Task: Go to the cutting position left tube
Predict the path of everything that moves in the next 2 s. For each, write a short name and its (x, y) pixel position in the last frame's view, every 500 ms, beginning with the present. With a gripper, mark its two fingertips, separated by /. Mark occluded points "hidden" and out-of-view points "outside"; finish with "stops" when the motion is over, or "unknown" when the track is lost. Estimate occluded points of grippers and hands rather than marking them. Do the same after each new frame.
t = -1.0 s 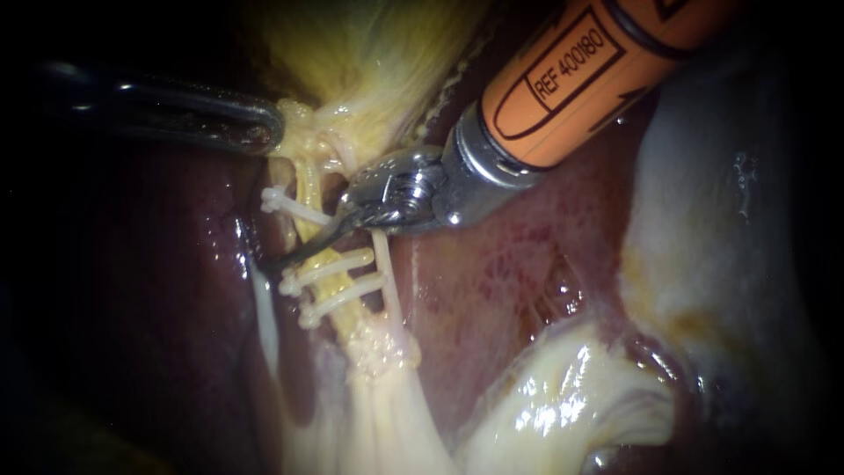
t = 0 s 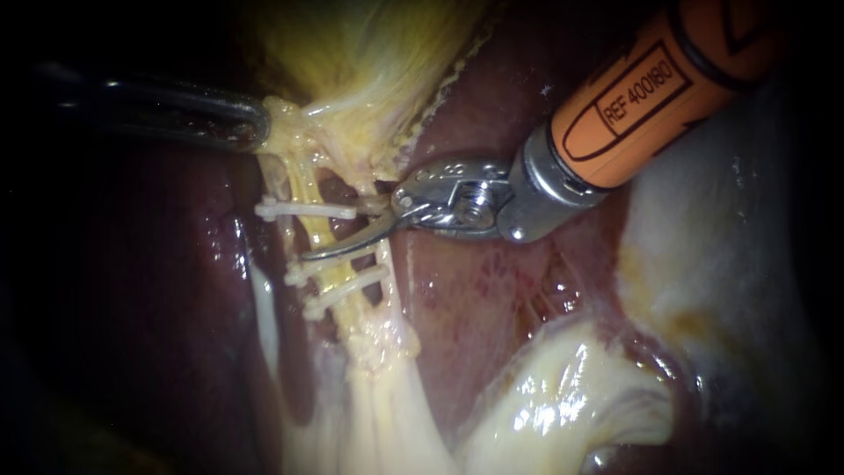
right gripper: (299, 257)/(316, 211) (280, 275)/(289, 224) (262, 280)/(261, 225) (243, 277)/(232, 218) (232, 274)/(215, 214)

